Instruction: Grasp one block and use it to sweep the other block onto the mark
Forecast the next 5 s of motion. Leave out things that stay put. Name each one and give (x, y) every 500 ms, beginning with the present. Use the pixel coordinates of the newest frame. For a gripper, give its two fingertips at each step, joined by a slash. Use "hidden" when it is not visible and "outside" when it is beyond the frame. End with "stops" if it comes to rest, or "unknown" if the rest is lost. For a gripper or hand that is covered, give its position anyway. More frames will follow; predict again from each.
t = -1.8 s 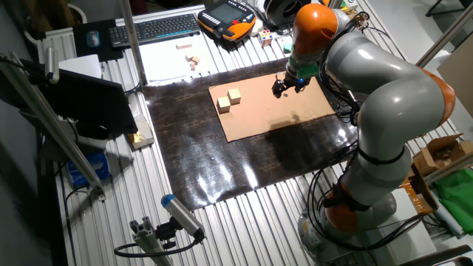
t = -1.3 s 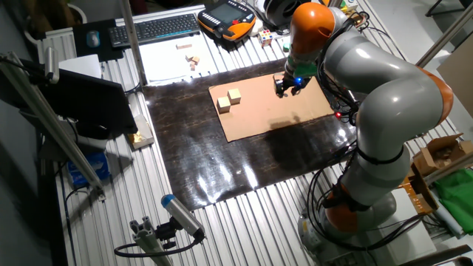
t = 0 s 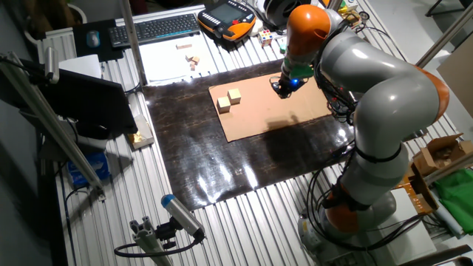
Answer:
gripper: (282, 96)/(282, 96) (278, 98)/(278, 98) (274, 100)/(274, 100) (269, 100)/(269, 100) (267, 101)/(267, 101) (266, 102)/(266, 102) (266, 102)/(266, 102) (266, 102)/(266, 102) (266, 102)/(266, 102) (255, 100)/(255, 100) (243, 102)/(243, 102)

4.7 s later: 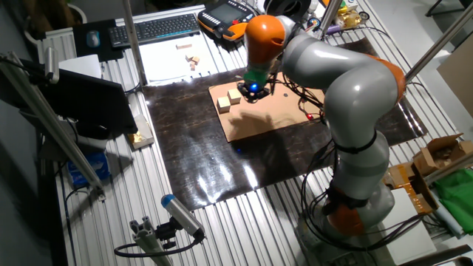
gripper: (250, 100)/(251, 100) (241, 103)/(241, 103) (237, 103)/(238, 103) (236, 104)/(236, 104) (236, 104)/(236, 104) (236, 104)/(236, 104) (236, 104)/(236, 104) (231, 103)/(231, 103) (226, 103)/(226, 103) stops

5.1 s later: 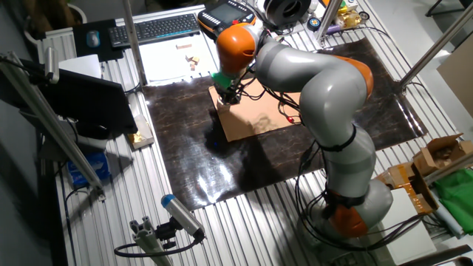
gripper: (224, 100)/(225, 101) (225, 101)/(225, 101) (226, 101)/(226, 101) (225, 101)/(225, 101) (224, 100)/(224, 100) (223, 99)/(223, 99) (223, 99)/(223, 99) (223, 99)/(223, 99) (223, 99)/(223, 99) (221, 96)/(224, 102) (218, 91)/(224, 104)

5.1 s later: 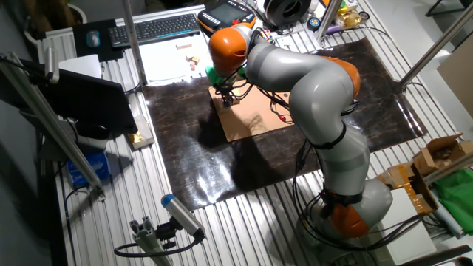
gripper: (218, 90)/(225, 104) (219, 91)/(226, 107) (219, 92)/(226, 108) (219, 94)/(225, 110) (219, 94)/(225, 110) (220, 96)/(225, 110) (220, 99)/(225, 109) (221, 98)/(224, 108) stops

